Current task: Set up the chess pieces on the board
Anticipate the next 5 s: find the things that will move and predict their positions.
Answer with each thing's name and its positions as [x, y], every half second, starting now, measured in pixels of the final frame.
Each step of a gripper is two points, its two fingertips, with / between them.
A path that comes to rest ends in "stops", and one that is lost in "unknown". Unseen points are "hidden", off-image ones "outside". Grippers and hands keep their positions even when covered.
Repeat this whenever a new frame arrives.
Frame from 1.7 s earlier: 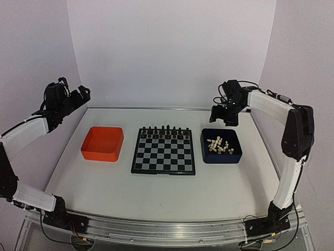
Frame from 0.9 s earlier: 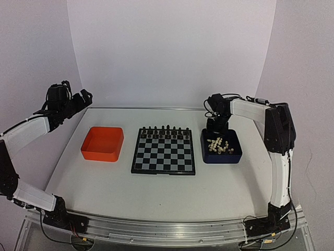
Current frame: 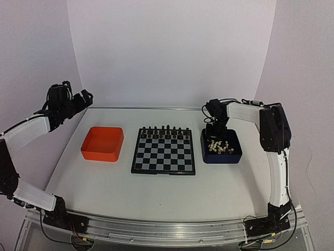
white chess rook: [213, 142] [213, 142] [213, 140] [213, 138] [211, 136] [199, 140] [194, 150] [190, 162] [189, 164] stops
left gripper: [93, 95]/[86, 90] [93, 96]/[87, 91] [94, 96]/[88, 91] [96, 96]/[89, 91] [97, 96]/[90, 91] [99, 97]/[92, 92] [103, 100]/[95, 95] [108, 104]/[99, 98] stops
right gripper: [208, 141]/[217, 141] [210, 141]/[216, 141] [210, 139]/[215, 139] [211, 137]/[215, 137] [209, 135]/[213, 135] [197, 139]/[201, 139] [192, 148]/[196, 148] [188, 160]/[193, 160] [187, 163]/[192, 162] [187, 164]/[192, 163] [185, 165]/[193, 165]

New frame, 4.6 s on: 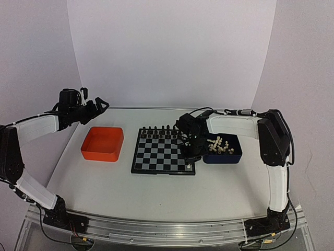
left gripper: [109, 105]/[100, 98] [109, 104]/[100, 98] [107, 101]/[98, 95] [108, 98]/[99, 93] [111, 97]/[102, 92] [114, 96]/[105, 90] [115, 95]/[106, 89] [116, 96]/[107, 90] stops
right gripper: [187, 164]/[192, 163] [185, 166]/[194, 165] [191, 145]/[202, 144] [201, 135]/[213, 135] [218, 135]/[230, 138] [218, 141]/[228, 143] [218, 147]/[225, 147] [218, 149]/[225, 149] stops

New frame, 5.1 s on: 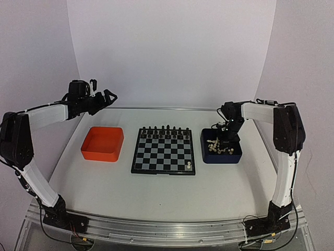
white chess knight: [219, 149] [220, 145] [208, 138] [186, 147] [180, 160] [180, 161] [181, 163] stops
left gripper: [117, 97]/[109, 90] [117, 98]/[109, 91] [119, 99]/[110, 93] [120, 101]/[112, 94] [118, 104]/[110, 96] stops
right gripper: [219, 148]/[223, 149] [219, 143]/[223, 144] [207, 136]/[211, 136] [185, 145]/[189, 145] [178, 158]/[182, 158] [178, 159]/[182, 159] [178, 161]/[183, 161] [180, 163]/[184, 163] stops

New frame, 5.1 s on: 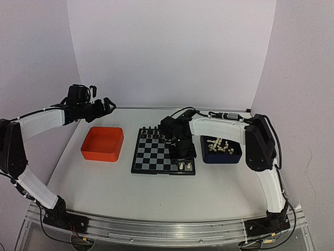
right gripper: [177, 165]/[185, 164] [176, 143]/[184, 141] [196, 134]/[202, 134] [208, 130]/[214, 133] [208, 134]/[213, 136] [208, 137]/[213, 139] [208, 139]/[213, 141] [208, 140]/[212, 142] stops

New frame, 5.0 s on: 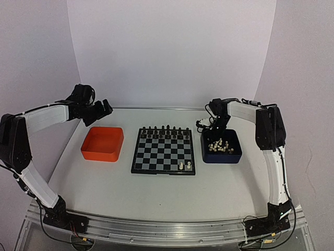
white chess bishop: [211, 140] [211, 135] [216, 131] [190, 130] [171, 131] [169, 127] [170, 125] [169, 125] [171, 131] [174, 147] [175, 156]
left gripper: [113, 109]/[106, 100] [114, 109]/[107, 99] [118, 107]/[111, 97] [140, 103]/[127, 94] [169, 115]/[157, 102] [169, 117]/[163, 108] [167, 122]/[170, 119] [167, 123]/[169, 120] [168, 130]/[170, 128] [172, 146]/[175, 145] [173, 156]/[176, 154]
right gripper: [210, 139]/[211, 142] [211, 134]/[211, 138] [215, 129]/[216, 132] [191, 128]/[191, 132] [172, 129]/[172, 133] [170, 125]/[171, 129] [171, 123]/[171, 128] [172, 126]/[173, 133] [184, 129]/[186, 136] [215, 129]/[216, 138] [222, 130]/[223, 140]

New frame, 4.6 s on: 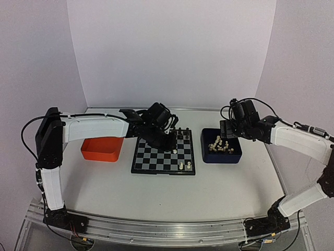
white chess bishop: [175, 150] [175, 158] [175, 164] stops
left gripper: [173, 150]/[176, 148] [173, 157]/[176, 156] [173, 163]/[177, 162] [173, 163]/[177, 162] [173, 164]/[177, 162] [173, 165]/[177, 163] [173, 165]/[177, 164] [173, 163]/[178, 163] [172, 142]/[179, 143] [153, 119]/[162, 118] [139, 106]/[147, 104]
right gripper: [221, 129]/[222, 138] [222, 130]/[223, 140] [223, 131]/[225, 142] [224, 131]/[226, 142] [225, 131]/[226, 142] [225, 131]/[227, 143] [227, 132]/[228, 143] [227, 132]/[229, 143] [226, 131]/[228, 142] [222, 129]/[224, 139] [219, 130]/[224, 138]

